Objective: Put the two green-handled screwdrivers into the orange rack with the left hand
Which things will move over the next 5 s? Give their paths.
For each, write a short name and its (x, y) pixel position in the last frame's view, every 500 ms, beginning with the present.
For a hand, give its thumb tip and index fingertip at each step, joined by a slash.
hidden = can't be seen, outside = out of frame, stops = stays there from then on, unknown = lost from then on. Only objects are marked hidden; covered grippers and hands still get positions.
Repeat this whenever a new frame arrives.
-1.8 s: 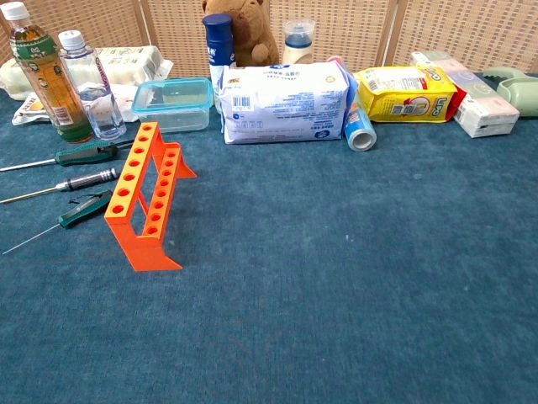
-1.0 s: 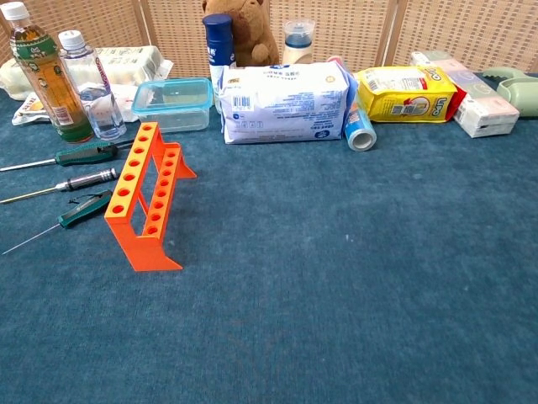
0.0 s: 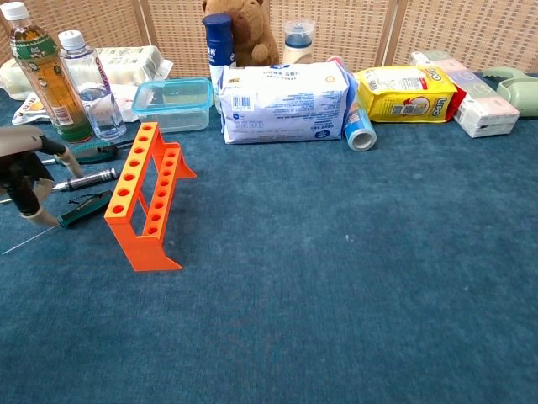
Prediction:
small green-handled screwdriver: (71, 217) (71, 217) (72, 219) (73, 220) (73, 220) (74, 219) (78, 214) (81, 196) (35, 133) (33, 119) (39, 113)
left robot hand: (55, 223)/(81, 175) (67, 232)/(90, 187) (77, 237)/(104, 191) (86, 238)/(113, 194) (94, 230)/(113, 194) (100, 227)/(114, 194) (99, 218)/(113, 193) (86, 195)/(104, 175) (16, 110)/(19, 79) (0, 80)/(11, 59) (0, 69)/(15, 51)

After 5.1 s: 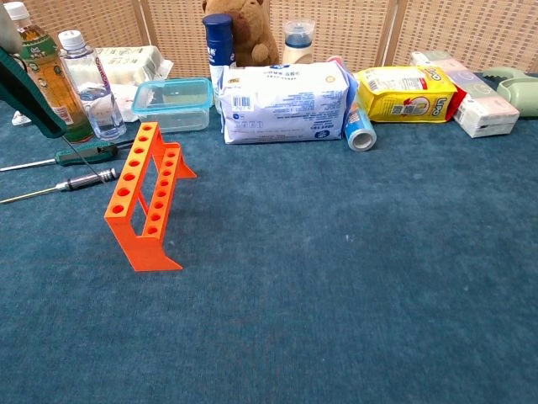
small green-handled screwdriver: (39, 112) (48, 125) (39, 125) (50, 132) (54, 132) (65, 145) (82, 167) (95, 181) (112, 197) (115, 200) (115, 200)
left robot hand: (0, 67)/(16, 49) (0, 80)/(25, 66) (0, 82)/(14, 65) (0, 88)/(29, 75) (3, 93)/(39, 83) (25, 94)/(50, 98) (50, 117)/(73, 120) (65, 127)/(92, 129) (52, 105)/(105, 81) (16, 98)/(48, 52) (23, 115)/(45, 72)

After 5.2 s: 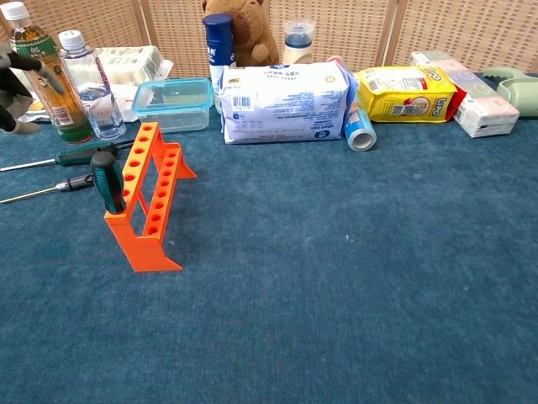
large green-handled screwdriver: (71, 157) (71, 157) (71, 157) (71, 157) (71, 157) (72, 157) (71, 140) (67, 113) (58, 69) (49, 39) (54, 59)
left robot hand: (38, 128)/(62, 92) (68, 142)/(88, 114) (78, 152)/(96, 126) (81, 160)/(97, 135) (81, 164)/(96, 139) (83, 164)/(96, 142) (75, 144)/(89, 122) (62, 115)/(78, 88) (40, 62)/(56, 28) (9, 7)/(34, 0) (4, 7)/(32, 3)

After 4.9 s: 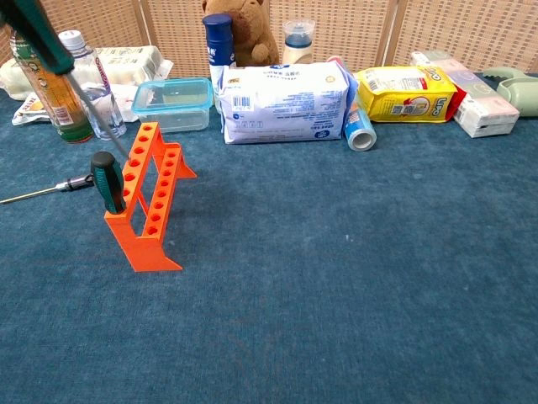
large green-handled screwdriver: (55, 56) (47, 70) (64, 74) (64, 65) (78, 73) (82, 77) (79, 72) (78, 76) (76, 76) (70, 74) (67, 80)
left robot hand: (4, 4)/(29, 0) (4, 16)/(40, 13) (17, 18)/(66, 28) (17, 10)/(64, 17) (30, 19)/(84, 29) (33, 23)/(87, 35) (29, 18)/(84, 30) (26, 21)/(83, 36) (24, 23)/(82, 38) (17, 20)/(75, 35) (15, 26)/(74, 42)

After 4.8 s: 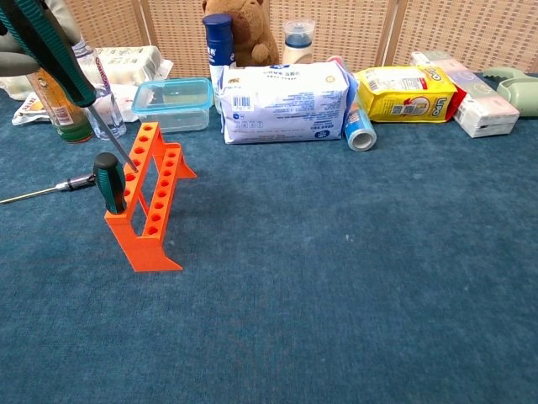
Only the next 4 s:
large green-handled screwdriver: (67, 79) (68, 81) (67, 81) (63, 82) (59, 85) (101, 128) (124, 155) stops
left robot hand: (15, 25)/(74, 40) (15, 28)/(74, 44) (14, 28)/(72, 44) (10, 29)/(66, 45) (7, 34)/(63, 49) (29, 50)/(89, 29) (25, 60)/(65, 18) (0, 59)/(6, 19) outside

